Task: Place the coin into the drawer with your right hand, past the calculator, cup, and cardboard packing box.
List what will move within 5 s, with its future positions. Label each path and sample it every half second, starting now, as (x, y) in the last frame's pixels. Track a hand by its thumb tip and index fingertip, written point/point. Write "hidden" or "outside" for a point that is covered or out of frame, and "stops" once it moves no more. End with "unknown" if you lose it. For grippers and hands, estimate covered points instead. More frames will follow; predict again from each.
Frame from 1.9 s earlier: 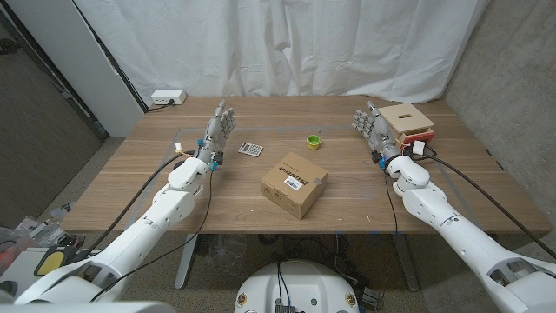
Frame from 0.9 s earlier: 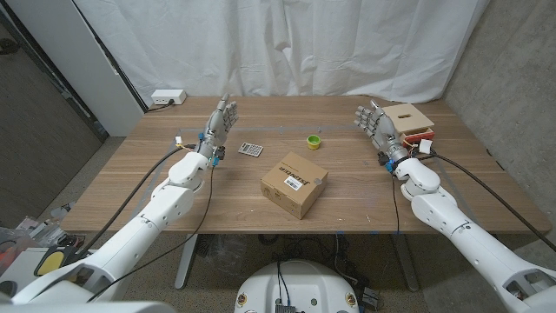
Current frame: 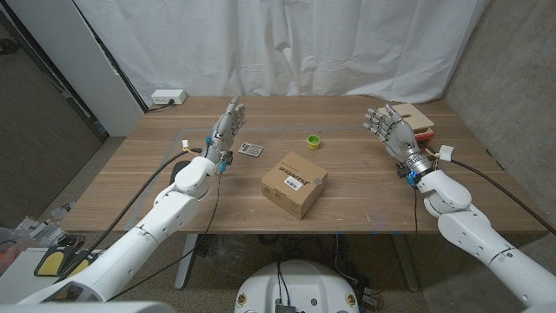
right robot hand: (387, 104)/(368, 110) (387, 106)/(367, 109) (387, 109)/(367, 109) (385, 112)/(367, 110) (380, 116)/(362, 112) (375, 121)/(361, 114) (369, 129)/(359, 118) (363, 141)/(356, 122) (353, 154)/(351, 129) (349, 165)/(348, 136) (347, 176)/(345, 144)

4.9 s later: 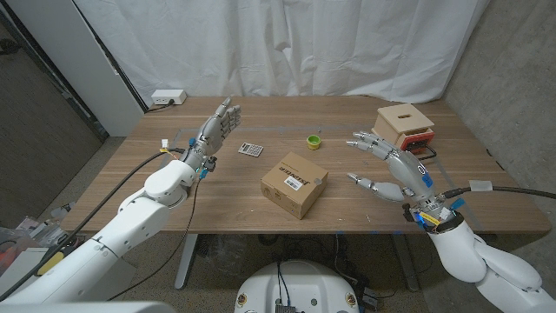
right robot hand: (347, 175)/(347, 143) (345, 180)/(341, 152) (343, 185)/(335, 161) (341, 190)/(329, 170) (338, 190)/(326, 172) (335, 190)/(323, 174) (333, 190)/(321, 177) (329, 190)/(317, 177) (326, 190)/(315, 177) stops

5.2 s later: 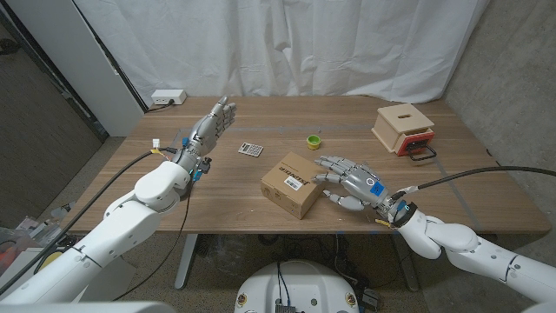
right robot hand: (324, 191)/(314, 179) (325, 191)/(314, 179) (326, 191)/(315, 180) (324, 190)/(316, 181) (323, 188)/(316, 181) (320, 187)/(314, 181) (318, 186)/(313, 181) (315, 185)/(312, 181) (316, 185)/(313, 181) (318, 183)/(316, 179) (322, 177)/(322, 172)

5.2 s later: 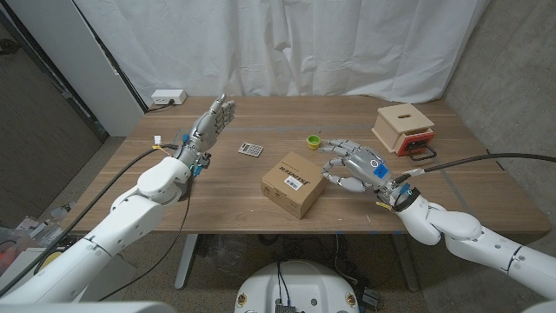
small silver coin: (323, 172) (331, 158) (340, 141) (351, 125) (362, 116) (373, 109) (383, 109) (390, 111) (397, 114) (402, 116) (402, 117)
left robot hand: (224, 95)/(233, 102) (223, 94)/(233, 102) (221, 94)/(230, 102) (219, 93)/(229, 100) (217, 93)/(227, 100) (215, 92)/(224, 100) stops
right robot hand: (323, 174)/(324, 170) (331, 160)/(332, 155) (340, 143)/(341, 139) (351, 127)/(352, 124) (362, 117)/(363, 114) (373, 111)/(375, 108) (383, 111)/(384, 107) (390, 114)/(392, 110) (397, 117)/(399, 112) (402, 119)/(403, 114) (402, 120)/(403, 116)

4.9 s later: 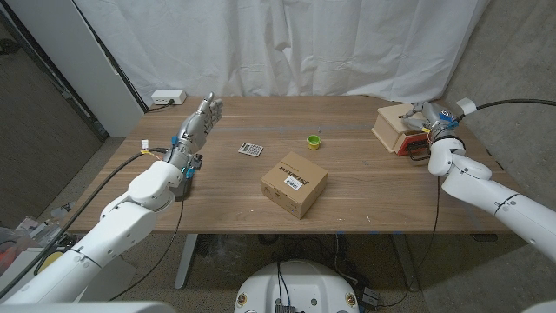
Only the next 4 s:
right robot hand: (402, 120)/(403, 116) (403, 120)/(404, 116) (406, 122)/(407, 117) (406, 121)/(408, 116) (405, 120)/(408, 112) (402, 113)/(409, 103) (399, 102)/(409, 90) (398, 91)/(406, 81) (398, 88)/(405, 79)

